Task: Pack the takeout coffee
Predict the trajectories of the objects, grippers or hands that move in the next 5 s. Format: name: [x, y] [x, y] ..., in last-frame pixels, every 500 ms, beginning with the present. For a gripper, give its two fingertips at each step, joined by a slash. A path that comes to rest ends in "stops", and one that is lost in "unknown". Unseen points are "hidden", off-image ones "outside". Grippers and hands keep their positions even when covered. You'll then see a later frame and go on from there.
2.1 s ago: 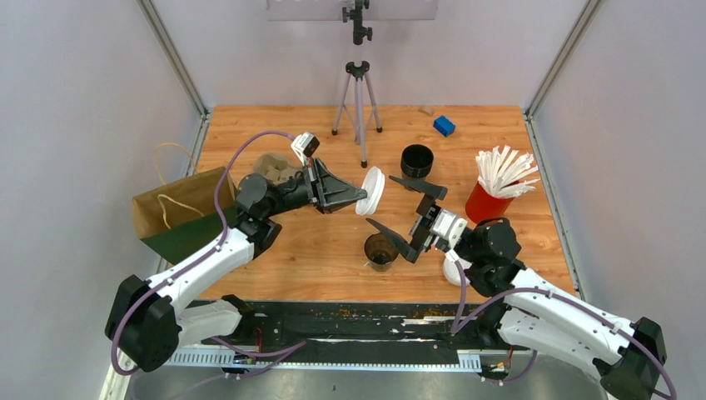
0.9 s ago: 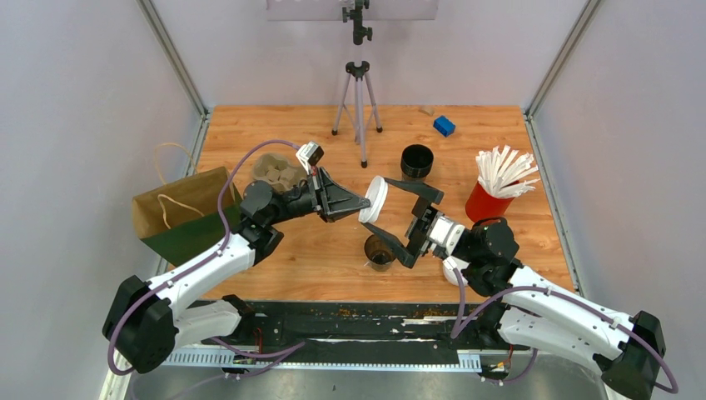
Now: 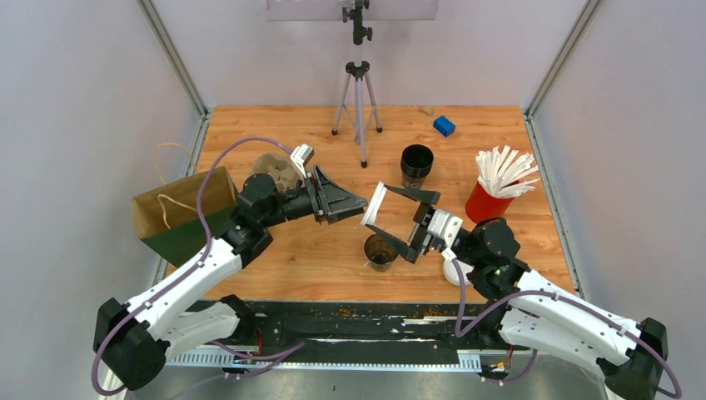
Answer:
white plastic lid: [374, 204] [380, 208] [390, 245] [387, 252] [383, 251] stops
robot's left gripper: [361, 206]/[365, 199] [304, 190]/[331, 193] [279, 202]/[307, 214] [272, 205]/[300, 218] [271, 207]/[299, 220] [271, 207]/[299, 219] [271, 208]/[299, 220] [275, 209]/[303, 221] [313, 218]/[332, 227] [342, 234]/[360, 239] [355, 235]/[369, 238]
robot's right gripper: [366, 222]/[382, 188] [375, 218]/[396, 198] [381, 251]/[407, 239] [372, 253]/[399, 240] [370, 256]/[396, 243] [371, 252]/[398, 240] [370, 252]/[398, 239] [368, 251]/[398, 238] [381, 241]/[404, 233] [385, 239]/[408, 233] [384, 244]/[404, 239]

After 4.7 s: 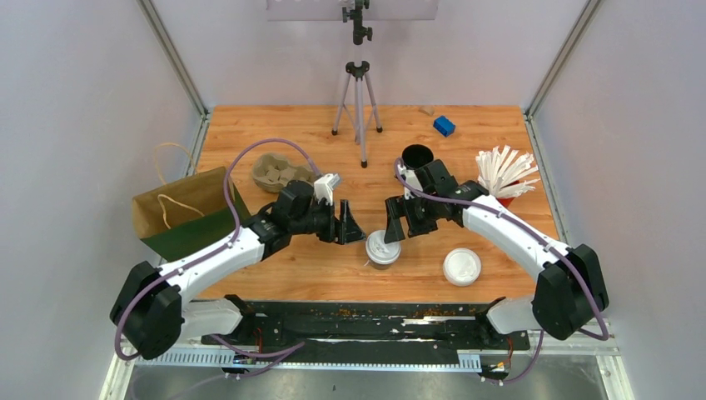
robot's left gripper: [350, 233]/[366, 236] [356, 238]/[370, 241] [361, 243]/[373, 244] [364, 242]/[372, 243] [363, 243]/[371, 244] [351, 245]/[364, 247] [355, 220]/[367, 223] [361, 229]/[373, 235] [361, 231]/[370, 236] [357, 236]/[365, 240] [351, 246]/[359, 249]
robot's right gripper: [385, 241]/[406, 235] [383, 247]/[402, 241] [383, 247]/[400, 243] [384, 247]/[399, 243] [384, 246]/[398, 242] [379, 244]/[392, 236] [379, 236]/[395, 228] [391, 240]/[411, 242] [391, 241]/[401, 245] [388, 238]/[395, 240] [383, 227]/[393, 227]

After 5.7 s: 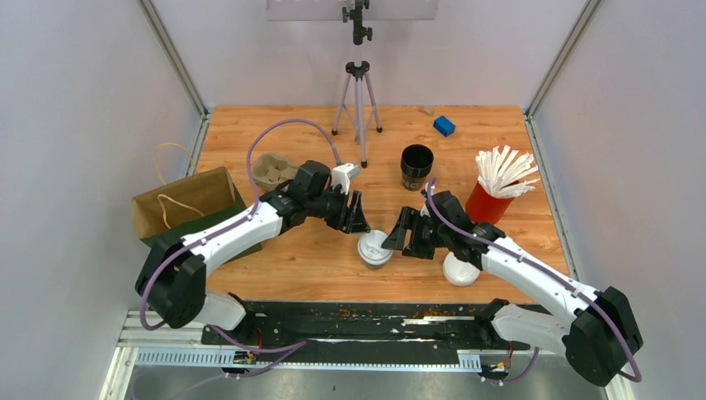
white plastic lid: [375, 246] [375, 246] [375, 246] [372, 247] [365, 248] [362, 250] [357, 253] stops
dark coffee cup: [375, 251] [375, 251] [375, 251] [372, 252] [365, 252] [362, 255] [357, 259] stops
robot's left gripper: [357, 224]/[369, 230] [358, 231]/[368, 236] [357, 233]/[365, 237] [355, 240]/[362, 243] [346, 250]/[356, 252] [347, 239]/[358, 241] [341, 237]/[353, 240] [333, 242]/[346, 246] [331, 246]/[340, 248] stops
robot's right gripper: [382, 246]/[401, 251] [382, 245]/[394, 249] [383, 246]/[392, 249] [382, 243]/[391, 244] [373, 237]/[385, 235] [375, 234]/[389, 230] [373, 229]/[389, 226] [359, 245]/[380, 242] [357, 256]/[375, 255] stops

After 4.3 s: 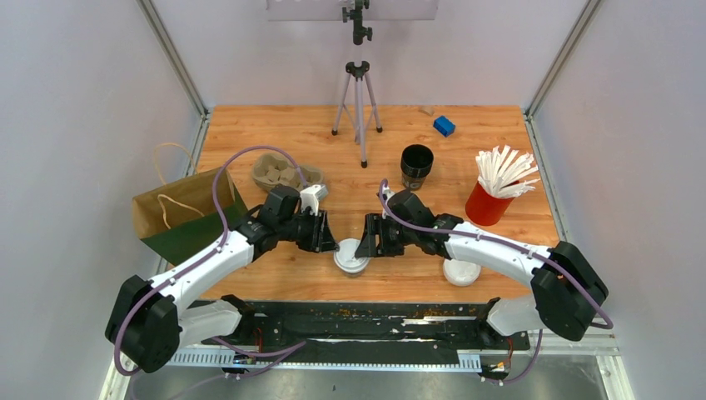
white plastic lid: [352, 255] [352, 255] [352, 255] [352, 256] [352, 256] [352, 257] [354, 257] [356, 255] [365, 246] [385, 232] [393, 226]
dark coffee cup: [352, 261] [352, 261] [352, 261] [352, 261] [352, 261] [352, 261] [354, 261] [356, 259] [362, 253] [378, 240] [383, 236]
robot's left gripper: [332, 246]/[338, 247] [333, 247]/[338, 248] [334, 246]/[340, 247] [326, 204]/[342, 209] [280, 194]/[308, 210] [273, 204]/[301, 221] [266, 205]/[295, 222] [265, 206]/[294, 223] [268, 209]/[296, 226] [271, 211]/[299, 227] [273, 213]/[301, 230]
robot's right gripper: [356, 255]/[372, 254] [356, 256]/[371, 256] [356, 256]/[372, 255] [354, 248]/[380, 240] [340, 255]/[368, 236] [343, 259]/[370, 239] [339, 263]/[366, 243] [341, 261]/[366, 241] [356, 244]/[383, 228] [361, 240]/[387, 225] [381, 230]/[402, 217]

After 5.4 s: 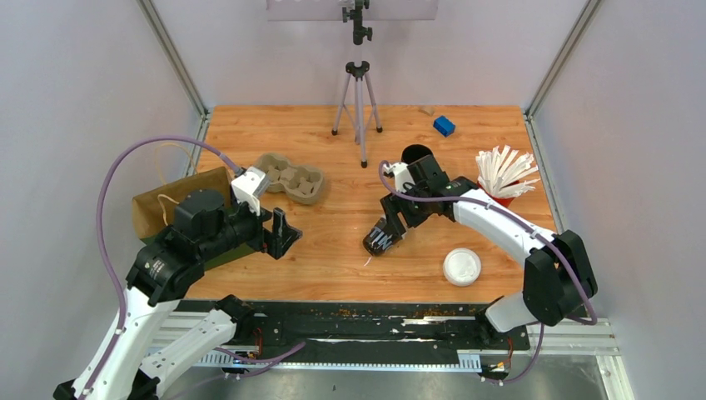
white plastic lid: [394, 225] [394, 225] [397, 221] [418, 204] hidden [446, 201] stops
dark coffee cup: [383, 236] [382, 236] [381, 228] [408, 209] [443, 204] stops
robot's left gripper: [274, 215]/[301, 231] [277, 214]/[304, 231] [279, 214]/[306, 230] [281, 211]/[307, 228] [280, 209]/[306, 226] [282, 209]/[308, 226] [282, 209]/[309, 225] [285, 210]/[311, 226] [305, 226]/[325, 232] [308, 229]/[328, 232] [310, 229]/[331, 232]
robot's right gripper: [388, 232]/[404, 220] [390, 233]/[399, 224] [394, 229]/[398, 225] [424, 209]/[429, 205] [456, 202]/[461, 197] [450, 202]/[455, 195] [443, 207]/[450, 197] [428, 197]/[439, 186] [404, 165]/[414, 158] [398, 159]/[403, 156] [403, 157]/[407, 154]

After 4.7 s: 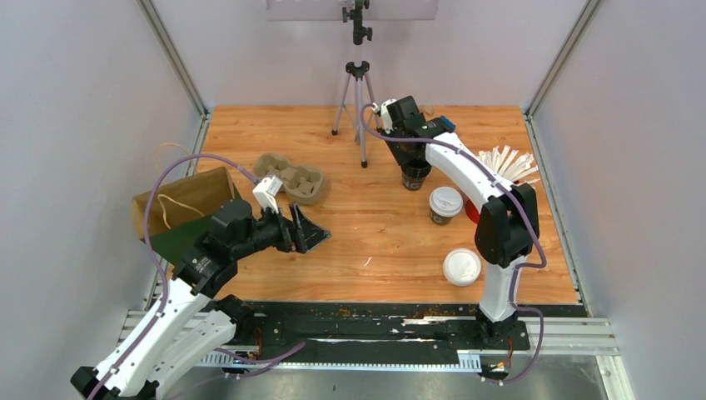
dark coffee cup: [416, 165] [416, 165] [416, 165] [416, 163] [416, 162] [416, 159] [418, 147] [401, 158] [374, 214] hidden hidden
robot's left gripper: [308, 229]/[329, 232] [310, 228]/[331, 231] [311, 229]/[331, 232] [311, 229]/[331, 232] [311, 229]/[331, 232] [312, 230]/[332, 233] [312, 229]/[333, 232] [300, 195]/[325, 206] [278, 205]/[305, 217] [265, 216]/[294, 228] [254, 212]/[285, 221]
robot's right gripper: [401, 157]/[406, 155] [403, 157]/[407, 155] [404, 157]/[407, 155] [404, 158]/[405, 158] [405, 159]/[406, 158] [407, 156]/[408, 156] [412, 145]/[412, 145] [397, 139]/[398, 138] [366, 221]/[367, 220] [355, 241]/[356, 240] [354, 248]/[359, 243]

